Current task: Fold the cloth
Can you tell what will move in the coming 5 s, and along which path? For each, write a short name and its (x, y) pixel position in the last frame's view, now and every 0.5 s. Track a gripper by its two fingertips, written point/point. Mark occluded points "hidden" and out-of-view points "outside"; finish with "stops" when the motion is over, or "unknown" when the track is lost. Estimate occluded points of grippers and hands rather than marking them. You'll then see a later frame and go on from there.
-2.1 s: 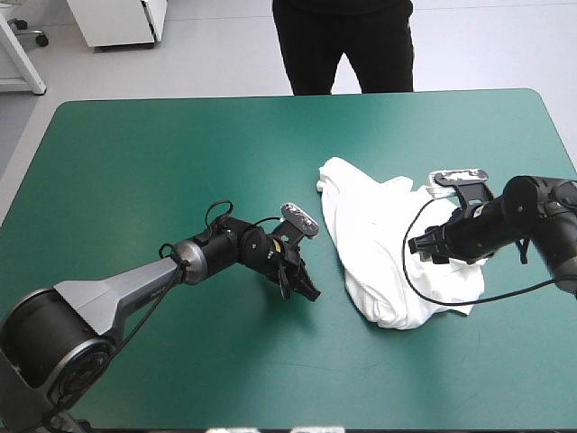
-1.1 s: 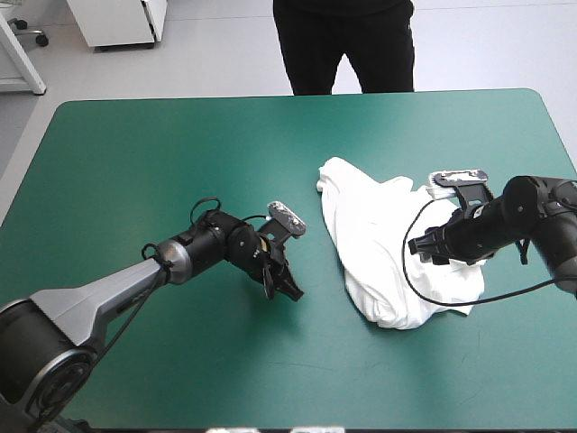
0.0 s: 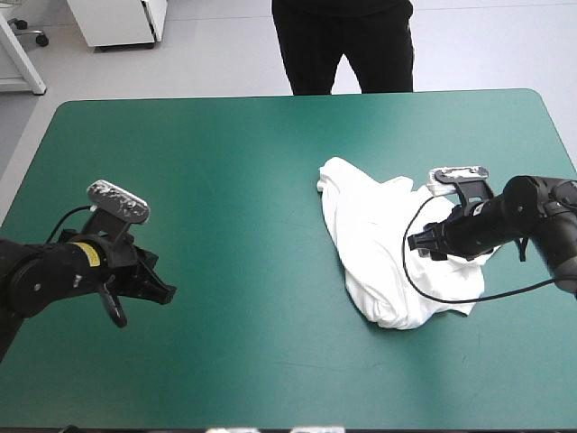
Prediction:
white T-shirt: (398, 244) (398, 244) (398, 243) (351, 270) (303, 297) (290, 312) stops
left gripper: (140, 262)/(168, 281) (124, 273)/(154, 295) (124, 272)/(155, 293) (125, 272)/(156, 293) (125, 272)/(156, 293) (126, 272)/(157, 291) (128, 271)/(162, 282) (155, 242)/(185, 250) (183, 227)/(209, 234) (204, 235)/(226, 241) (217, 244)/(231, 248)
right gripper: (425, 257)/(461, 253) (405, 258)/(434, 246) (394, 259)/(413, 250) (346, 284)/(358, 277) (297, 308)/(304, 304) (292, 315)/(304, 308) (307, 273)/(333, 259) (354, 268)/(384, 255) (372, 271)/(403, 259) stops

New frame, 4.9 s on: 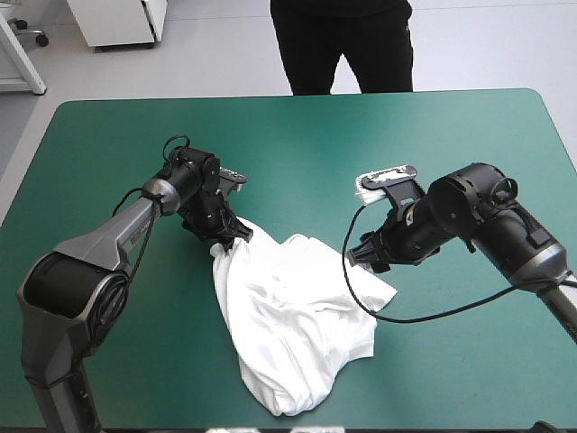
white T-shirt: (290, 312) (290, 313) (290, 313) (291, 311) (293, 307) (297, 288) (308, 190) (309, 136) (278, 151) (281, 189) (313, 231)
left gripper: (215, 243)/(231, 247) (226, 247)/(231, 249) (226, 247)/(231, 249) (223, 241)/(228, 243) (214, 223)/(219, 225) (199, 191)/(204, 193) (151, 84)/(157, 88) outside outside outside outside
right gripper: (372, 272)/(404, 260) (372, 271)/(404, 259) (372, 291)/(398, 281) (374, 299)/(395, 291) (382, 283)/(394, 278) (399, 251)/(404, 249) (463, 137)/(469, 134) outside outside outside (499, 42)/(505, 38)

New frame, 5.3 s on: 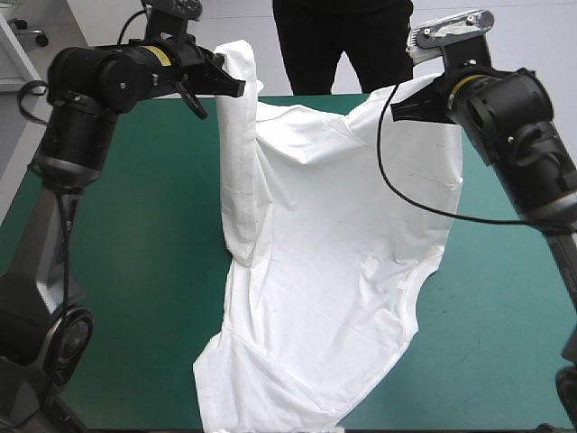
white T-shirt: (328, 252) (320, 270) (320, 276) stops
left gripper: (221, 61)/(226, 65) (248, 109)/(253, 111) (249, 143)/(261, 147) (233, 125)/(261, 130) (206, 124)/(236, 130) (178, 215)/(206, 224) (178, 268)/(203, 276) (188, 306)/(212, 313) (198, 345)/(220, 350) (207, 355)/(221, 359) (215, 354)/(220, 357)
right gripper: (434, 89)/(439, 87) (432, 131)/(437, 130) (426, 157)/(438, 157) (423, 155)/(452, 155) (434, 145)/(467, 145) (436, 137)/(471, 140) (437, 138)/(472, 141) (437, 143)/(472, 145) (438, 147)/(472, 149) (438, 175)/(469, 176) (437, 212)/(463, 210)

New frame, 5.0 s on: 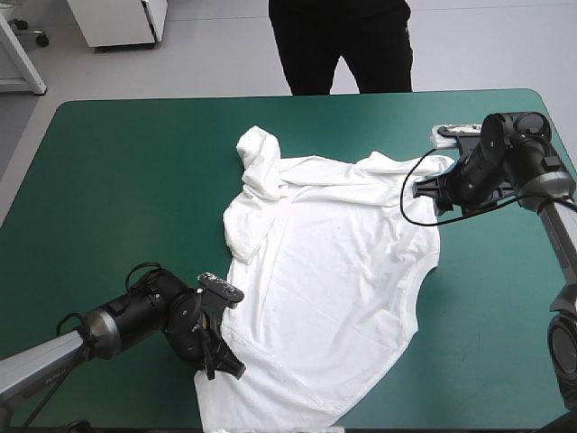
white T-shirt: (320, 276) (320, 276) (320, 276) (320, 275) (321, 222) (317, 150) (303, 113) (289, 135) (329, 181) (332, 200) (323, 212)
left gripper: (215, 354)/(220, 357) (215, 354)/(220, 357) (215, 354)/(220, 357) (215, 354)/(220, 357) (214, 218)/(219, 222) (149, 70)/(155, 75) (88, 0)/(96, 5) outside (197, 32)/(202, 37) (210, 65)/(215, 69) (226, 106)/(231, 109)
right gripper: (438, 210)/(465, 207) (421, 232)/(448, 232) (423, 242)/(439, 242) (425, 252)/(430, 251) (442, 187)/(448, 185) (472, 101)/(479, 99) outside outside (486, 36)/(492, 33) (458, 69)/(464, 67) (424, 111)/(429, 110)

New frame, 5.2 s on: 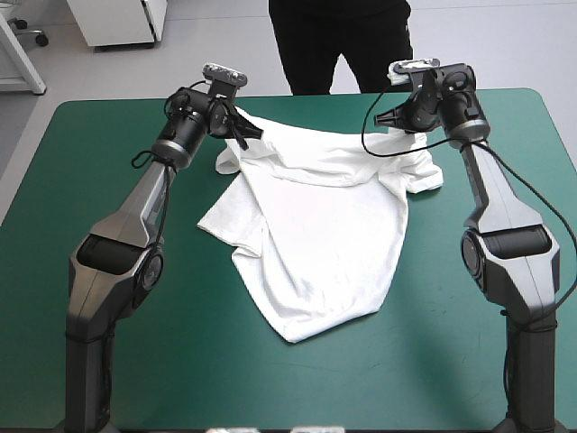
left gripper: (234, 125)/(239, 128) (231, 147)/(251, 152) (209, 110)/(236, 115) (175, 138)/(204, 143) (179, 187)/(204, 194) (196, 204)/(211, 208) (212, 220)/(218, 222) stops
right gripper: (407, 132)/(412, 131) (399, 150)/(420, 149) (402, 116)/(430, 115) (435, 170)/(467, 169) (445, 196)/(477, 194) (447, 196)/(478, 194) (449, 196)/(479, 194) (399, 224)/(429, 216) (371, 273)/(401, 268) (358, 294)/(385, 290) (347, 310)/(371, 307)

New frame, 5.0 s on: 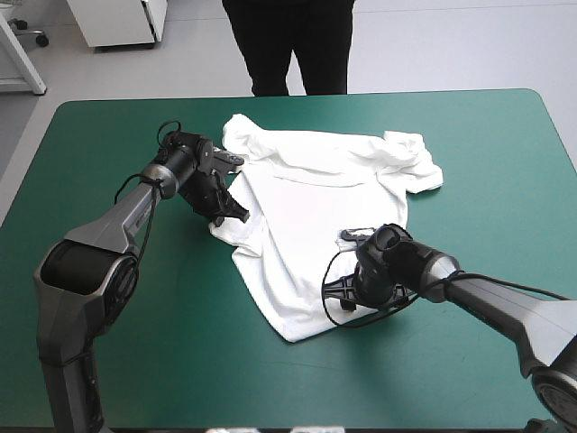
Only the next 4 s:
white T-shirt: (319, 219) (320, 220) (323, 219) (322, 192) (339, 159) (313, 95) (308, 126) (331, 62) (340, 90)
left gripper: (215, 223)/(220, 225) (215, 222)/(220, 224) (205, 200)/(210, 202) (167, 126)/(172, 130) (138, 12)/(145, 16) outside outside outside (232, 53)/(236, 58)
right gripper: (347, 309)/(371, 307) (362, 309)/(368, 308) (390, 274)/(396, 273) (438, 174)/(444, 172) (525, 29)/(532, 25) outside outside outside (440, 86)/(445, 86)

